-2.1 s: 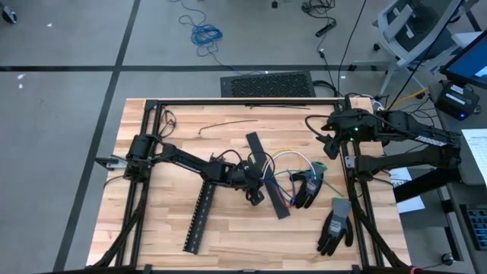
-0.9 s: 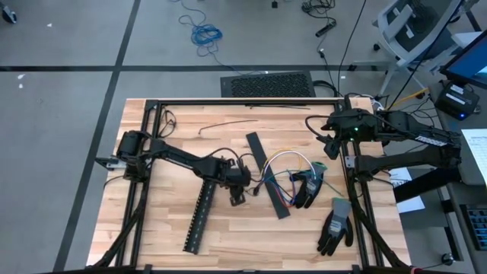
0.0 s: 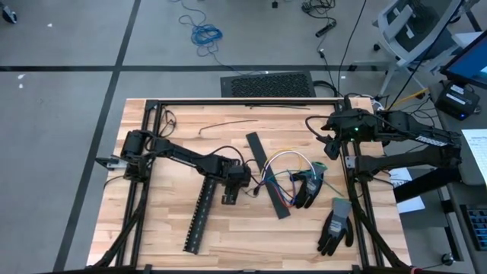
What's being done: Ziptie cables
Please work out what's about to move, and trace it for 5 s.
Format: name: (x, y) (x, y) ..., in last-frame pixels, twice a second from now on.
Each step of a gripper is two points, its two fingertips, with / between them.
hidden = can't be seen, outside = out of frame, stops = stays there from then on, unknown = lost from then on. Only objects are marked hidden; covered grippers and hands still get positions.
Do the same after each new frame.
robot's left gripper: (238, 183)/(237, 190) (239, 183)/(238, 187) (240, 183)/(240, 183) (239, 190)/(239, 190) (234, 196)/(234, 196) (243, 194)/(243, 194) (250, 186)/(250, 186) (256, 171)/(256, 171) (231, 197)/(231, 197) (236, 205)/(237, 213) (233, 203)/(236, 212)

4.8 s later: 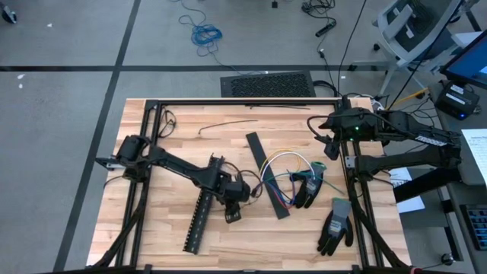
multicolored cable bundle: (285, 178) (285, 178) (285, 178) (285, 177) (285, 176) (285, 174) (284, 170) stops
robot's left gripper: (235, 200)/(237, 209) (231, 204)/(233, 212) (232, 209)/(232, 209) (238, 199)/(238, 199) (243, 200)/(243, 200) (251, 187)/(251, 187) (252, 174)/(252, 174) (250, 162)/(250, 162) stops
robot's right gripper: (315, 137)/(319, 128) (315, 137)/(319, 128) (315, 137)/(319, 128) (315, 137)/(318, 128) (315, 137)/(318, 128) (314, 147)/(316, 137) (294, 184)/(292, 176) (281, 190)/(279, 181) (266, 200)/(261, 194) (273, 189)/(272, 181) (268, 181)/(272, 175)

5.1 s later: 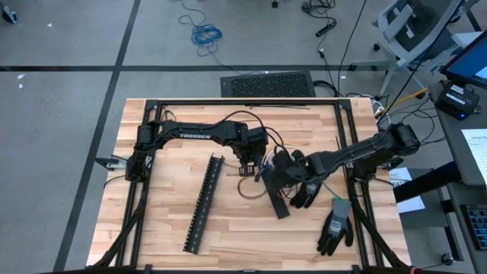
multicolored cable bundle: (282, 167) (282, 167) (282, 167) (282, 169) (282, 171) (280, 173) (279, 173) (277, 168) (275, 165) (272, 163) (267, 155)
robot's left gripper: (251, 159)/(251, 159) (252, 158)/(252, 158) (255, 157)/(255, 157) (255, 157)/(255, 157) (258, 155)/(258, 156) (254, 140)/(255, 145) (238, 142)/(239, 147) (226, 167)/(228, 171) (228, 170)/(230, 175) (228, 165)/(230, 170) (227, 159)/(229, 164)
robot's right gripper: (270, 173)/(275, 168) (265, 168)/(269, 164) (269, 169)/(273, 165) (273, 171)/(276, 169) (275, 172)/(275, 172) (271, 177)/(271, 177) (270, 177)/(270, 177) (266, 173)/(266, 173) (264, 165)/(264, 165) (261, 161)/(261, 161) (263, 145)/(263, 145)

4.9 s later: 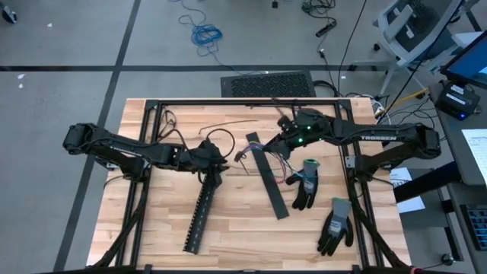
multicolored cable bundle: (268, 157) (264, 144) (271, 122) (324, 95) (341, 75) (286, 91) (268, 101) (264, 103) (262, 106) (260, 106) (257, 107)
robot's left gripper: (227, 162)/(229, 166) (223, 141)/(226, 146) (222, 111)/(226, 116) (222, 110)/(226, 114) (222, 110)/(226, 114) (223, 101)/(226, 106) (231, 90)/(234, 96) (239, 76)/(242, 86) (237, 73)/(240, 82) (238, 74)/(240, 83) (244, 76)/(247, 85)
robot's right gripper: (262, 149)/(262, 149) (265, 130)/(265, 130) (283, 99)/(283, 99) (344, 70)/(344, 70) (366, 42)/(366, 42) (285, 81)/(285, 81) (273, 84)/(273, 84) (274, 82)/(274, 82) (265, 86)/(265, 86) stops

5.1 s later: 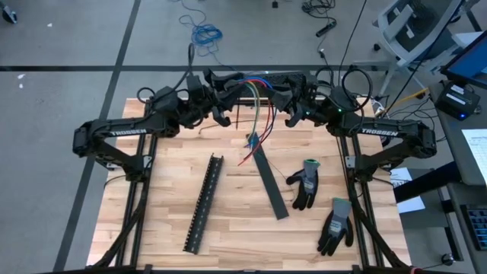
robot's left gripper: (241, 73)/(245, 82) (240, 72)/(244, 81) (242, 73)/(245, 82) (244, 74)/(247, 82) (249, 75)/(251, 84) (248, 78)/(250, 88) (245, 79)/(248, 89) (230, 69)/(235, 79) (236, 71)/(241, 81) (235, 70)/(239, 79) (235, 73)/(236, 75)

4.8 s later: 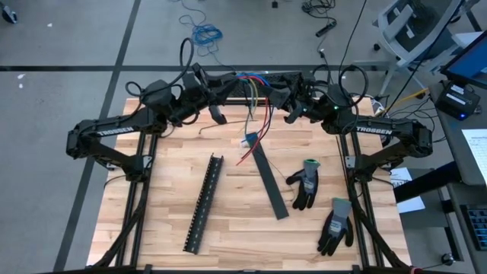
multicolored cable bundle: (255, 105) (247, 112) (240, 118) (246, 127) (252, 128) (253, 125) (253, 126) (250, 132) (254, 132) (258, 133) (254, 138)
robot's left gripper: (236, 72)/(238, 76) (234, 72)/(235, 74) (228, 85)/(229, 86) (244, 104)/(244, 104) (250, 99)/(250, 100) (256, 103)/(256, 103) (248, 96)/(248, 97) (251, 108)/(251, 108) (254, 107)/(254, 108) (257, 106)/(257, 106) (253, 116)/(253, 117)
robot's right gripper: (261, 84)/(261, 84) (258, 89)/(257, 89) (253, 111)/(254, 103) (259, 110)/(260, 102) (256, 110)/(257, 102) (256, 109)/(258, 101) (261, 110)/(262, 102) (260, 104)/(261, 98) (259, 104)/(259, 104) (258, 110)/(258, 110) (258, 112)/(258, 112)

